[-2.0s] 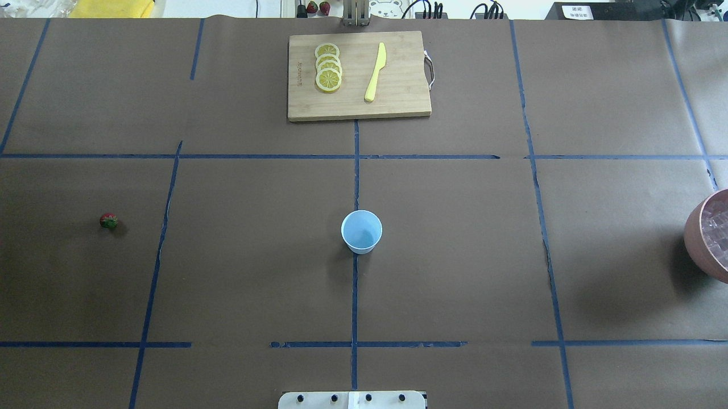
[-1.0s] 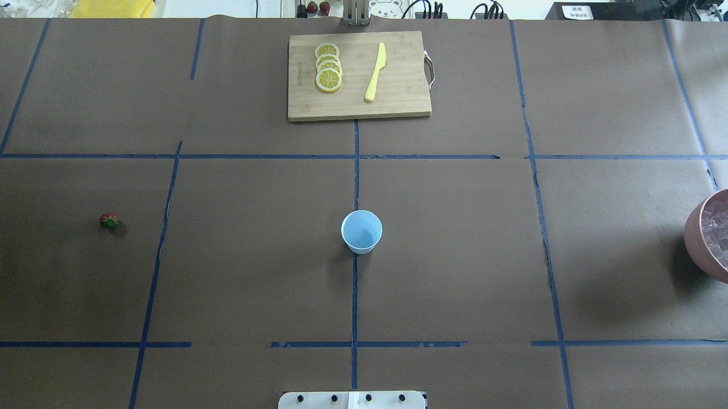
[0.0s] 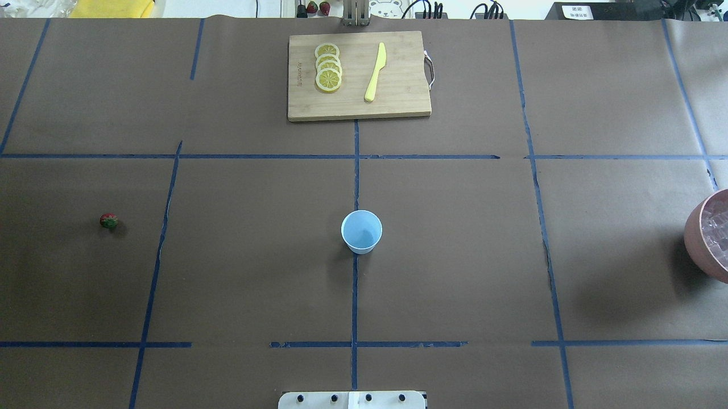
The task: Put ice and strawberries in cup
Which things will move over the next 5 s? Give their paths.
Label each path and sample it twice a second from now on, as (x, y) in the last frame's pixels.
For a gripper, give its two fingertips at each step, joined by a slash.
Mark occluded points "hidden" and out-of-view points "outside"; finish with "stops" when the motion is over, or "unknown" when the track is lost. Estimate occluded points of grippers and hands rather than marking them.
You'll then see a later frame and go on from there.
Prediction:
clear ice cube: hidden hidden hidden (567, 141) (436, 200) (388, 214) (368, 224) (361, 232) (356, 240) stops
robot's right gripper: outside outside (656, 123)/(668, 121) (515, 155)/(527, 154) (425, 203)/(437, 202) (368, 219)/(379, 219) (352, 222)/(363, 222) (352, 226)/(366, 225) (339, 225)/(378, 224) (343, 211)/(391, 211) (425, 180)/(476, 177)

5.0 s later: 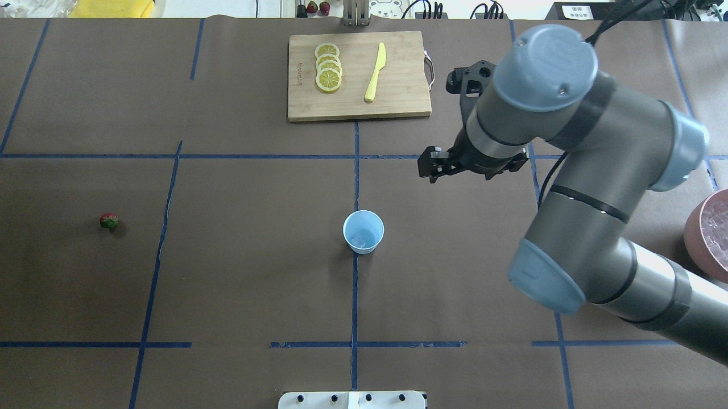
robot's right gripper: (436, 178)/(486, 175) (544, 169)/(595, 162) (646, 201)/(694, 191) (711, 226)/outside outside outside outside outside outside outside outside

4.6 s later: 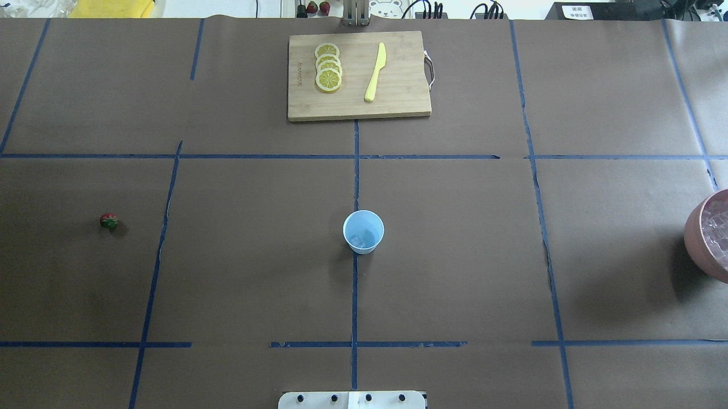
clear ice cube: hidden hidden hidden hidden hidden hidden hidden hidden hidden (677, 190) (599, 158)
robot's right gripper: outside outside outside outside outside outside outside outside outside (675, 189)/(687, 186) (564, 156)/(576, 154)

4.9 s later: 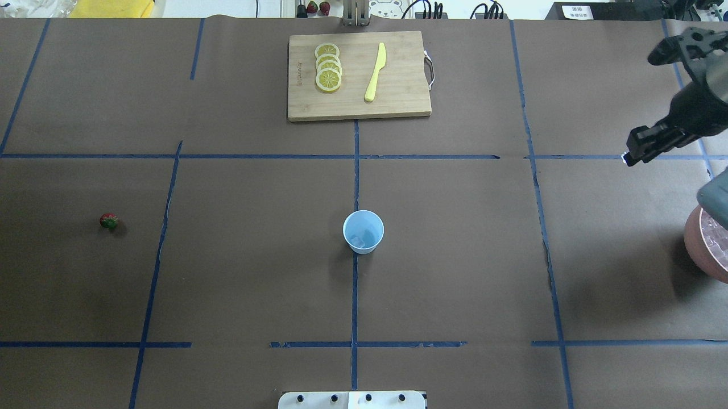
clear ice cube: (627, 157) (473, 165) (408, 185) (366, 206) (365, 221) (365, 233) stops
robot's right gripper: (587, 157)/(600, 154) (459, 168)/(472, 168) (371, 195)/(384, 194) (359, 220)/(371, 219) (360, 226)/(373, 224) (353, 227)/(378, 224) (342, 218)/(390, 212) (410, 198)/(462, 194) (527, 197)/(581, 189) (641, 205)/(691, 190) (722, 224)/outside

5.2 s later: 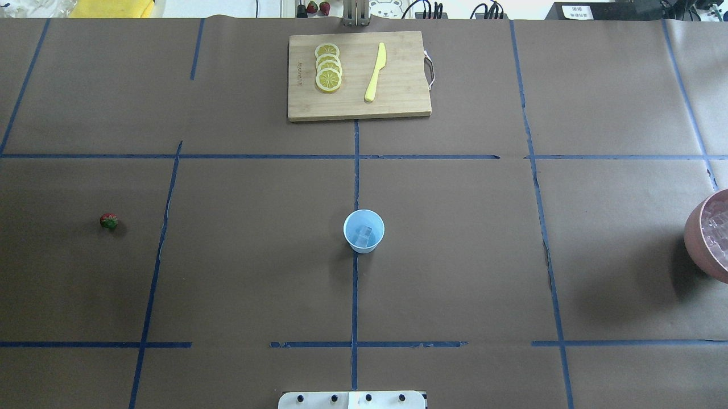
clear ice cube: hidden hidden hidden hidden hidden hidden hidden (725, 207) (650, 168) (515, 181) (421, 209)
robot's right gripper: outside outside outside outside outside outside outside (727, 208)/outside (621, 155)/(632, 152) (460, 191)/(472, 189) (390, 217)/(402, 216)

